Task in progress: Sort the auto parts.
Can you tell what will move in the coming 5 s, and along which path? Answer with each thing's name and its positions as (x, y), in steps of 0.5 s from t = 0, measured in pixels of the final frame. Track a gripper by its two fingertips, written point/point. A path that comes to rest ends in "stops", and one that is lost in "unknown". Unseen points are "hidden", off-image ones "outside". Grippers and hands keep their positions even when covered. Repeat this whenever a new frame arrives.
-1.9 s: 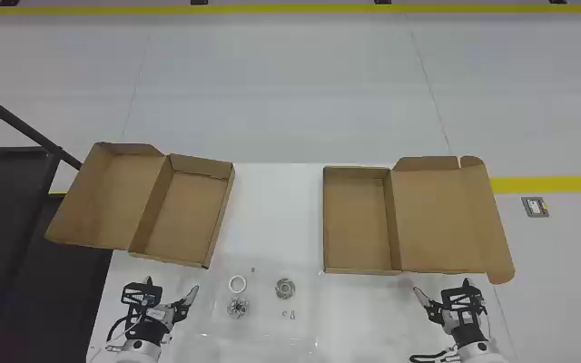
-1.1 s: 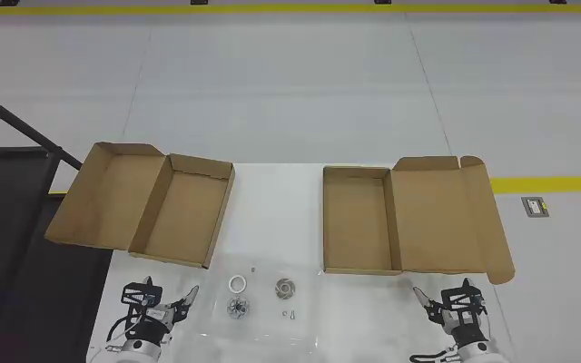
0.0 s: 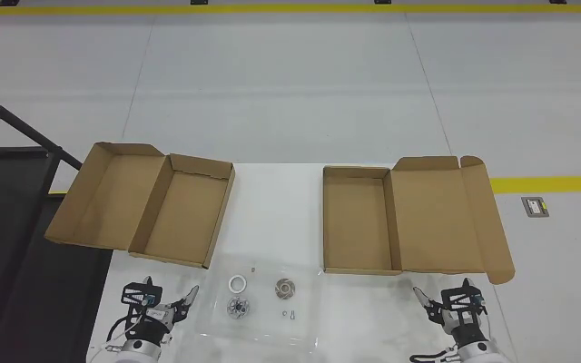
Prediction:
robot's left gripper: (142, 281)/(198, 287) (142, 281)/(198, 287) (142, 281)/(198, 287) (142, 281)/(198, 287) (141, 281)/(197, 287) (137, 282)/(188, 289) (142, 285)/(187, 292) (136, 292)/(179, 296) stops
robot's right gripper: (415, 288)/(473, 280) (415, 288)/(473, 280) (415, 288)/(473, 280) (399, 283)/(459, 268) (388, 284)/(447, 264) (352, 289)/(405, 254) (315, 304)/(355, 254) (279, 324)/(306, 263) (257, 356)/(272, 285) (266, 330)/(284, 271) (272, 321)/(282, 271)

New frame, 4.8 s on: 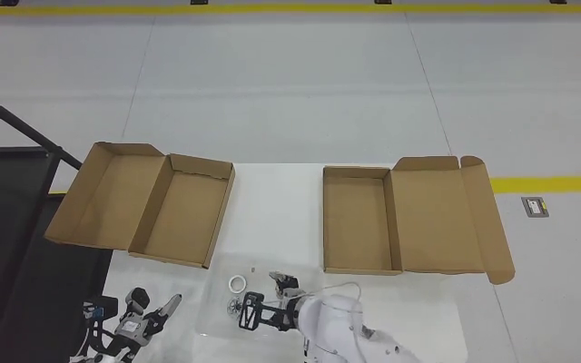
round metal flange: (285, 289) (285, 289) (285, 289) (284, 288) (284, 279) (301, 252) (319, 226) (343, 205) (351, 208) (353, 212) (353, 212)
robot's right gripper: (268, 322)/(281, 266) (277, 319)/(287, 267) (281, 298)/(285, 277) (283, 296)/(287, 277) (275, 286)/(276, 279) (267, 288)/(269, 281) (297, 237)/(302, 231) (345, 200)/(351, 197) (352, 208)/(360, 205) (336, 214)/(375, 198) (317, 241)/(367, 212)

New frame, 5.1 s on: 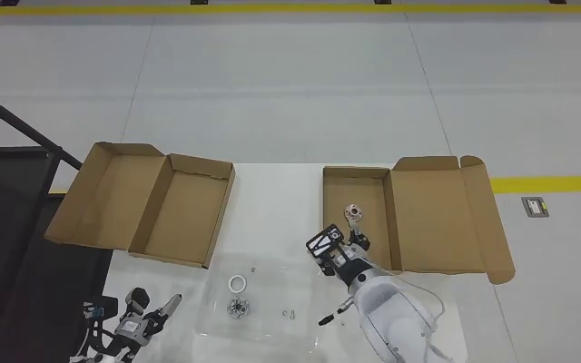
robot's right gripper: (310, 252)/(358, 218) (301, 274)/(345, 233) (279, 317)/(294, 260) (273, 332)/(279, 276) (281, 325)/(283, 295) (283, 324)/(284, 299) (280, 303)/(281, 302) (347, 249)/(347, 248) (355, 237)/(355, 237) (347, 243)/(362, 230) (290, 295)/(303, 260)

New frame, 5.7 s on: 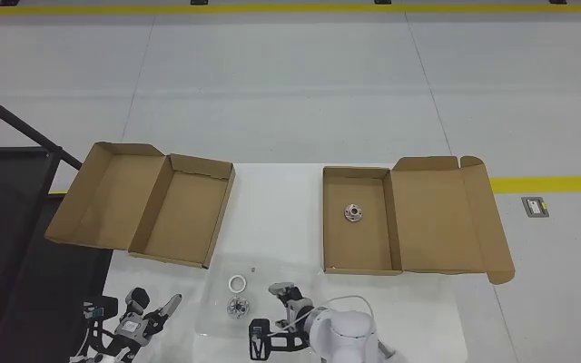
small metal bolt: hidden hidden hidden hidden hidden hidden (308, 246) hidden hidden hidden (331, 238)
robot's left gripper: (136, 292)/(179, 296) (136, 292)/(179, 296) (136, 292)/(179, 296) (136, 292)/(179, 296) (136, 292)/(179, 296) (136, 292)/(179, 296) (136, 292)/(179, 296) (136, 292)/(179, 296) (136, 292)/(179, 296) (136, 287)/(182, 298) (184, 282)/(231, 319)
robot's right gripper: (280, 323)/(278, 277) (288, 324)/(286, 299) (293, 324)/(291, 302) (292, 315)/(292, 308) (288, 298)/(288, 296) (290, 291)/(291, 290) (312, 245)/(312, 244) (358, 227)/(359, 227) (366, 229)/(367, 228) (347, 239)/(387, 215) (338, 255)/(391, 226)

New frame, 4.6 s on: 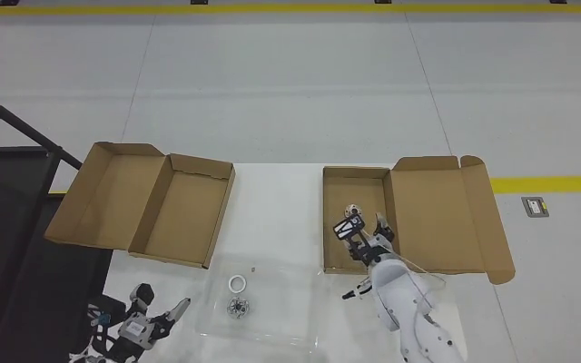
perforated silver hub: (238, 308) (238, 308) (238, 308) (238, 308) (237, 304) (234, 289) (224, 271) (200, 242) (188, 221) (186, 209) (190, 205)
robot's left gripper: (141, 286)/(188, 300) (198, 287)/(241, 330) (205, 285)/(247, 329) (226, 285)/(265, 324) (228, 293)/(260, 321) (231, 288)/(250, 302) (205, 255)/(226, 264) (194, 247)/(214, 251) (166, 211)/(187, 208) (171, 205)/(191, 203) (163, 199)/(204, 192)
robot's right gripper: (344, 240)/(388, 214) (338, 263)/(392, 233) (337, 269)/(390, 238) stops

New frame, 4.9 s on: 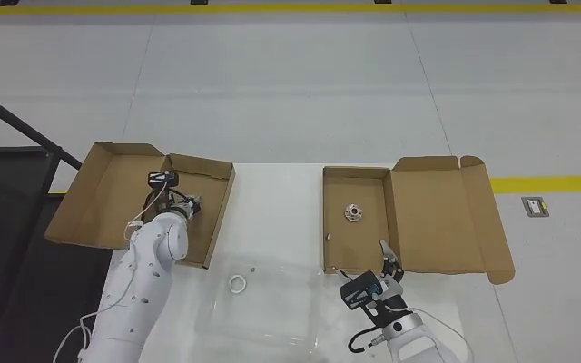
white ring: (237, 284) (237, 284) (237, 284) (237, 284) (237, 284) (237, 284) (237, 284) (239, 285) (243, 285) (251, 282) (244, 272)
robot's left gripper: (168, 202)/(202, 197) (172, 198)/(225, 203) (218, 259)/(255, 305) (219, 267)/(252, 313) (228, 268)/(252, 311) (232, 270)/(248, 296) (234, 268)/(246, 286) (233, 267)/(242, 280) (240, 278)/(241, 279) (251, 275)/(251, 276) (230, 252)/(231, 252)

